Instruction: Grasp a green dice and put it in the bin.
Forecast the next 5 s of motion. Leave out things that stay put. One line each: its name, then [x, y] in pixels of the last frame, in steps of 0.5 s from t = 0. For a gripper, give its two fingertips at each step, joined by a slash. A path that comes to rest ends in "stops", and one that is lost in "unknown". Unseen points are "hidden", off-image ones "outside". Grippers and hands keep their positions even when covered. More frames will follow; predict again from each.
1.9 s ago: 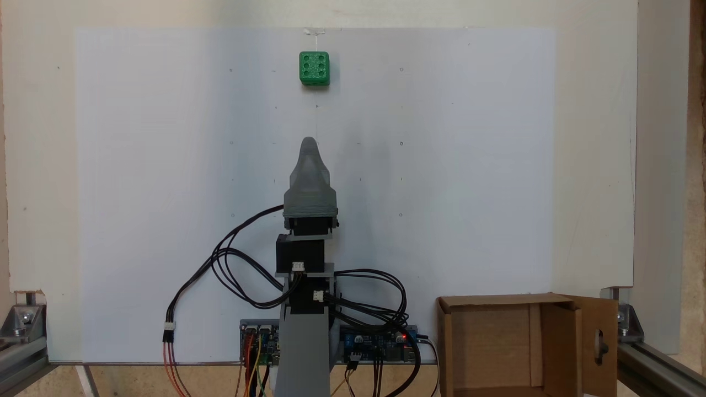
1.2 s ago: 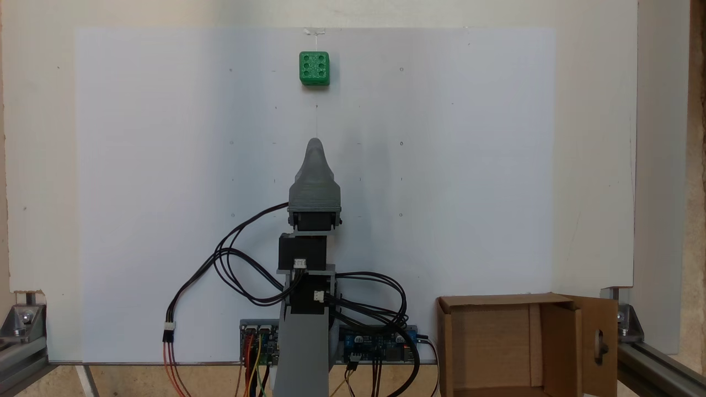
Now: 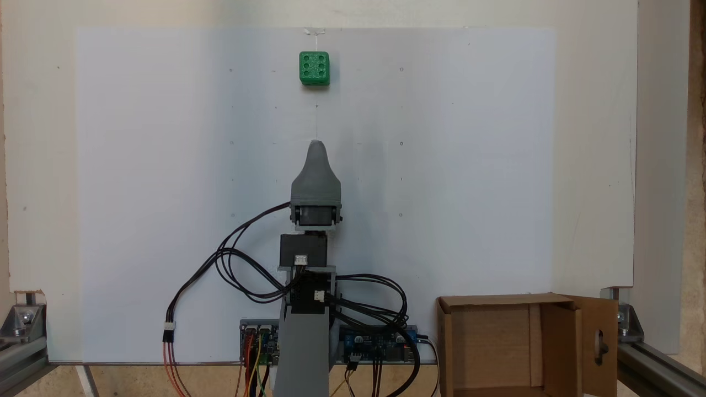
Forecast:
gripper: [313, 144]/[312, 146] [293, 95]/[295, 122] [302, 62]/[301, 110] [309, 33]/[306, 86] [313, 23]/[309, 74] [314, 27]/[310, 77] [315, 25]/[312, 73] [317, 25]/[313, 73] [318, 27]/[314, 74] stops

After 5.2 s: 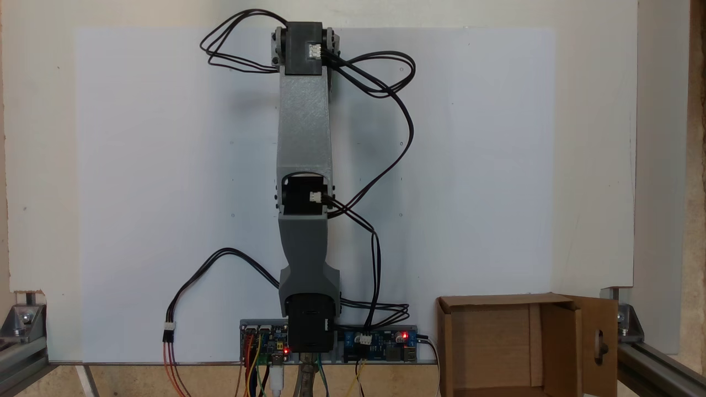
green dice: hidden hidden hidden hidden hidden hidden hidden hidden [509, 255] [505, 330] [513, 346]
gripper: [320, 34]/[316, 77] [320, 39]/[316, 79] [321, 36]/[316, 76] [320, 41]/[316, 73] [320, 44]/[317, 71] [321, 49]/[318, 71] [321, 58]/[318, 82] [421, 84]/[407, 105] [566, 284]/[538, 287] [538, 347]/[513, 348] [556, 350]/[514, 350]

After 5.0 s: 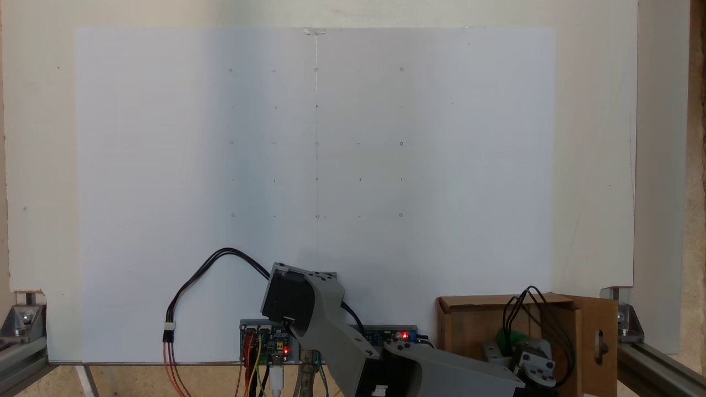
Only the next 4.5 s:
gripper: [554, 350]/[514, 350] [610, 359]/[556, 351] [529, 110]/[486, 142] [289, 35]/[296, 84] [301, 91]/[305, 124] [312, 121]/[315, 143] [309, 146]/[312, 147] [305, 162]/[309, 153] stops

